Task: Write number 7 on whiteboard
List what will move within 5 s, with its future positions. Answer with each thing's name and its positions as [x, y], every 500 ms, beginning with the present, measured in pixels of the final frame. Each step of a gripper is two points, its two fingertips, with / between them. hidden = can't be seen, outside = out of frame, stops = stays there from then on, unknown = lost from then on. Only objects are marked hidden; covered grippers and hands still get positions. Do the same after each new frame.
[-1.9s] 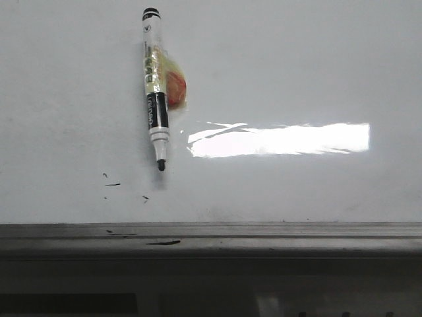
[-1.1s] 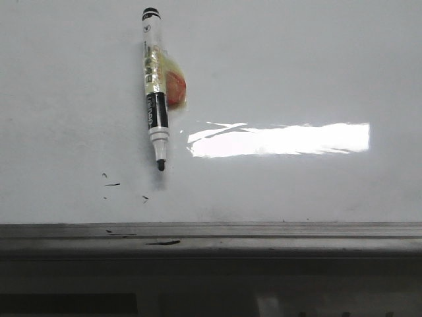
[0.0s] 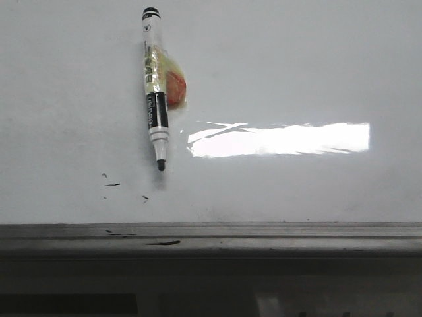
black and white marker with taped red magnet: [158, 89] [158, 89] [158, 89] [158, 89] [158, 89] [158, 90] [170, 96] [228, 66] [229, 68] [231, 71] [233, 84]
left gripper: outside outside outside outside [154, 105]/[111, 129] [166, 124]/[142, 140] [156, 170]/[152, 140] [198, 170]/[196, 129] [200, 182]/[196, 132] [203, 188]/[199, 139] [202, 215]/[197, 155]

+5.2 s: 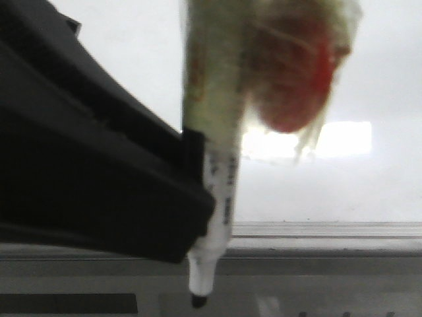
black and white marker with taped red magnet: [234, 89] [181, 8] [188, 10] [194, 12] hidden hidden hidden [275, 10] hidden [216, 13] [216, 17]

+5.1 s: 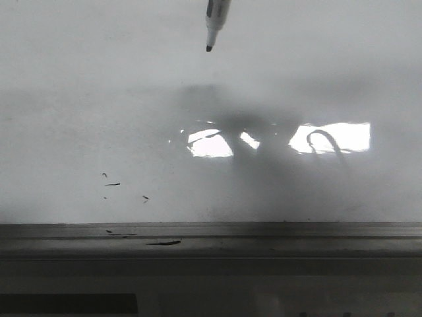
black and white marker with taped red magnet: [216, 18] [241, 23] [273, 24] [299, 45] [299, 106] hidden [259, 41] [234, 29] [234, 24] [235, 22] [193, 76]
left gripper: outside outside outside outside outside outside [95, 26]/[111, 13] [238, 42]/[220, 36] [267, 45]/[242, 41] [267, 42]/[243, 39] [206, 133]/[186, 113]

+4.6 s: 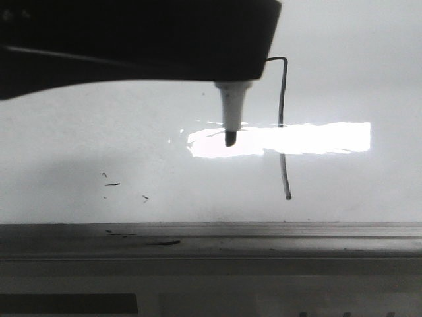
black and white marker with taped red magnet: [235, 22] [183, 89] [152, 76] [139, 78] [144, 85] [149, 93] stops
left gripper: [266, 41]/[243, 38] [191, 156]/[171, 132] [165, 121]/[144, 120] [154, 120]/[132, 122] [164, 98]/[115, 108] [173, 76]/[99, 94] outside outside outside outside outside

